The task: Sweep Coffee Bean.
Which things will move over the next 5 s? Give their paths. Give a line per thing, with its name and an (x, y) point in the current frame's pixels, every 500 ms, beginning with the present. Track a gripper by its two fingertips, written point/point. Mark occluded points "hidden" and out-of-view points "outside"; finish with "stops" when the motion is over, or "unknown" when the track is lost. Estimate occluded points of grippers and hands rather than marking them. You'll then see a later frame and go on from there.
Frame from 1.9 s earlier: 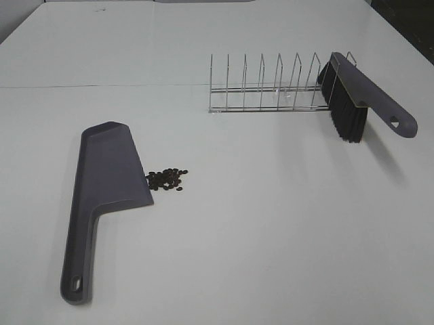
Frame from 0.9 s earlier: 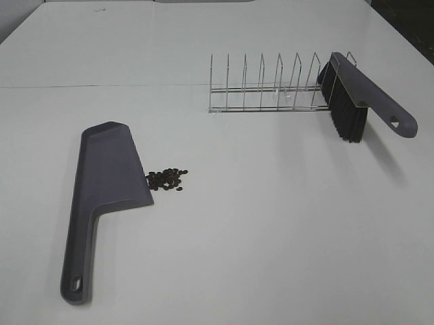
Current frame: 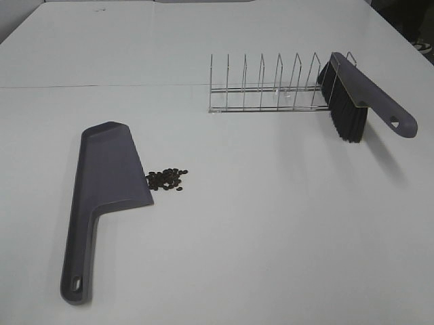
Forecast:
gray dustpan: (102, 192) (102, 192) (102, 192) (102, 192) (102, 192) (97, 192) (93, 192) (71, 188) (62, 188) (61, 188) (59, 176)
left gripper: outside outside outside (3, 219)/(48, 210) (50, 237)/(112, 228) (48, 235)/(94, 232) (46, 232)/(75, 235) (19, 228)/(41, 233) (7, 225)/(28, 231) (5, 225)/(26, 231) (6, 215)/(28, 221)

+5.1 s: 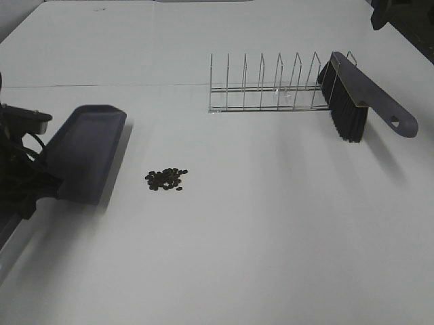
gray dustpan: (58, 175) (46, 155) (44, 158) (43, 161) (41, 163) (41, 163) (41, 164) (40, 165) (44, 171) (67, 184) (91, 190)
gray hand brush with black bristles: (359, 97) (359, 98) (361, 100) (370, 106) (377, 107) (376, 107) (376, 99) (393, 74) (408, 70) (405, 111) (374, 143)
left gripper: (6, 213)/(28, 219) (0, 197)/(15, 203) (0, 200)/(13, 206) (0, 202)/(11, 209) (0, 202)/(10, 209) (0, 202)/(10, 209) (0, 202)/(10, 209) (0, 203)/(8, 209) (3, 207)/(9, 213) (14, 213)/(30, 220) (33, 218)/(53, 225)
right gripper: (375, 30)/(422, 24) (343, 71)/(387, 62) (341, 94)/(375, 86) (375, 42)/(413, 34) (380, 44)/(419, 38) (346, 85)/(382, 79) (357, 100)/(377, 93) (376, 74)/(396, 68) (395, 68)/(416, 62) (388, 111)/(407, 104) (354, 146)/(373, 140)

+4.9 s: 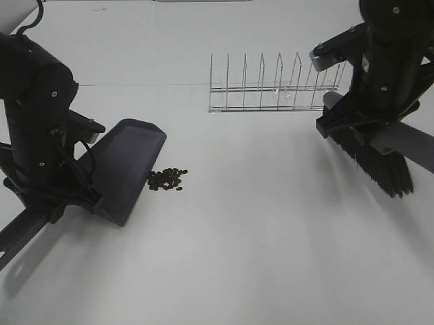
gray dustpan: (91, 190) (94, 195) (96, 199) (98, 201) (77, 192) (85, 195) (90, 199) stops
gray hand brush with black bristles: (381, 142) (330, 150) (279, 160) (229, 173) (220, 175) (235, 181) (216, 179) (172, 175) (156, 166) (212, 160) (236, 165)
dark coffee beans: (165, 179) (166, 179) (167, 180) (169, 181) (169, 181) (169, 181) (169, 181) (154, 185) hidden hidden (128, 188)
left gripper: (33, 217)/(53, 223) (34, 227)/(54, 234) (36, 234)/(56, 242) (38, 237)/(59, 246) (15, 228)/(36, 236) (23, 229)/(45, 237) (30, 236)/(52, 244) stops
right gripper: (361, 146)/(380, 139) (306, 150)/(324, 143) (254, 157)/(272, 150) (207, 168)/(228, 162) (197, 170)/(219, 163) (214, 175)/(234, 167) (193, 173)/(215, 167) (156, 166)/(178, 160) (140, 153)/(163, 148) (192, 155)/(212, 148) (212, 164)/(231, 157)

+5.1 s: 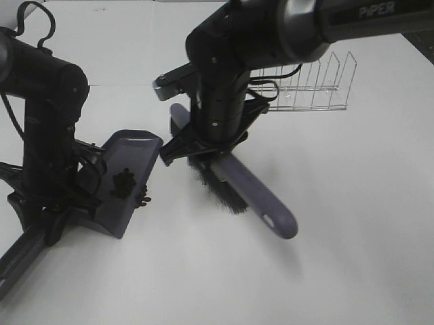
gray dustpan: (90, 201) (90, 201) (90, 201) (93, 196) (103, 179) (104, 171) (106, 171) stops
gray hand brush with black bristles: (227, 170) (162, 155) (159, 125) (250, 89) (354, 101) (407, 128) (386, 118) (367, 104) (361, 86) (356, 92) (354, 95)
dark coffee beans: (128, 188) hidden hidden (96, 185) (106, 174) (101, 167) stops
left gripper: (28, 238)/(50, 246) (28, 238)/(50, 246) (28, 238)/(50, 246) (32, 233)/(54, 241) (50, 222)/(73, 228) (55, 217)/(77, 223) (56, 217)/(80, 222) (58, 217)/(82, 222) stops
right gripper: (204, 169)/(223, 161) (145, 146)/(167, 139) (142, 115)/(166, 108) (230, 87)/(252, 78) (336, 104)/(357, 96) (389, 129)/(410, 122) (369, 116)/(390, 111) (351, 101)/(371, 97) (346, 82)/(365, 79) (342, 87)/(362, 84) (345, 78)/(382, 75)

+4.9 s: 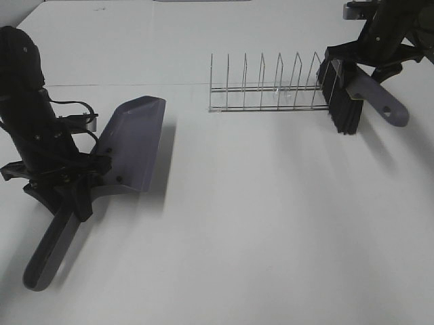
gray dustpan: (108, 171) (109, 168) (111, 144) (112, 132) (117, 144) (121, 153) stops
dark coffee beans: (104, 167) (104, 166) (105, 147) (106, 138) hidden (108, 165) stops
left gripper: (60, 217)/(83, 222) (60, 215)/(84, 220) (67, 194)/(92, 197) (74, 184)/(99, 186) (76, 188)/(105, 188) (67, 181)/(107, 176) (42, 145)/(74, 141) (18, 109)/(41, 105) (0, 83)/(17, 79) outside outside
right gripper: (342, 88)/(375, 84) (360, 20)/(422, 18) outside outside outside outside outside outside outside outside outside

